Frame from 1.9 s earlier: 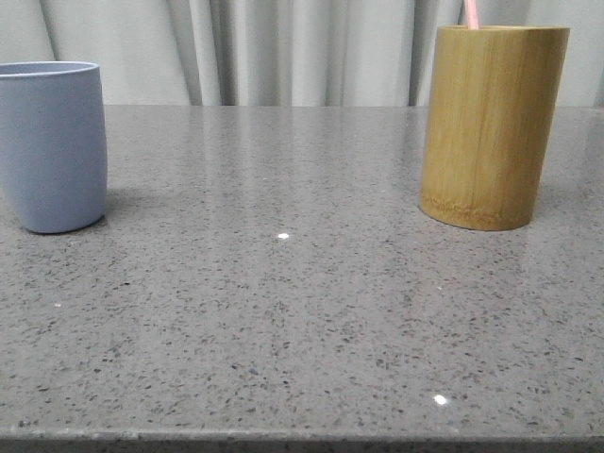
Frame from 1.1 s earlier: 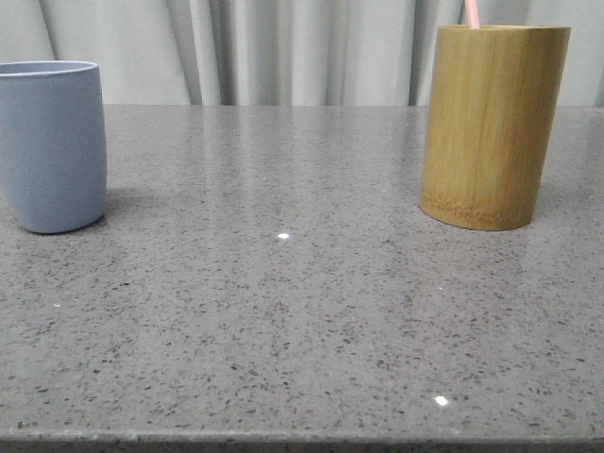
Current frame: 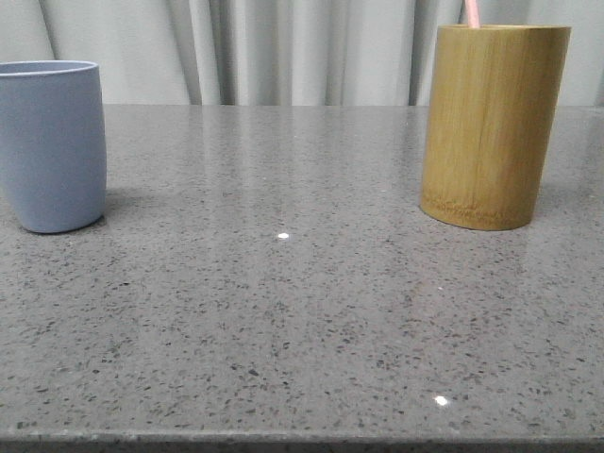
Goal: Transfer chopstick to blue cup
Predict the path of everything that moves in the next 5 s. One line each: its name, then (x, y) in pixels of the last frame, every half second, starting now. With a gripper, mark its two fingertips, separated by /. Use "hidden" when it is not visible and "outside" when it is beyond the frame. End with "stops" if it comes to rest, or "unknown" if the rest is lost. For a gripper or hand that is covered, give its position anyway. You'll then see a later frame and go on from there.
blue cup: (51, 146) (51, 146) (51, 146) (51, 146) (51, 146) (54, 137) (108, 108) (208, 90) (256, 135) stops
black gripper: outside outside outside outside (30, 111)/(0, 111) (26, 103)/(0, 105) (76, 74)/(53, 78) (180, 55)/(158, 59) (233, 102)/(210, 102) outside outside

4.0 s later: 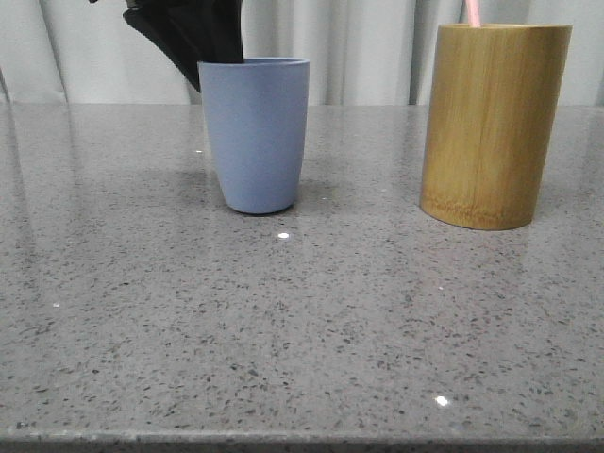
pink chopstick: (478, 66) (478, 66) (478, 66) (478, 66) (478, 66) (478, 66) (478, 66) (475, 47) (416, 40) (345, 37) (273, 35)

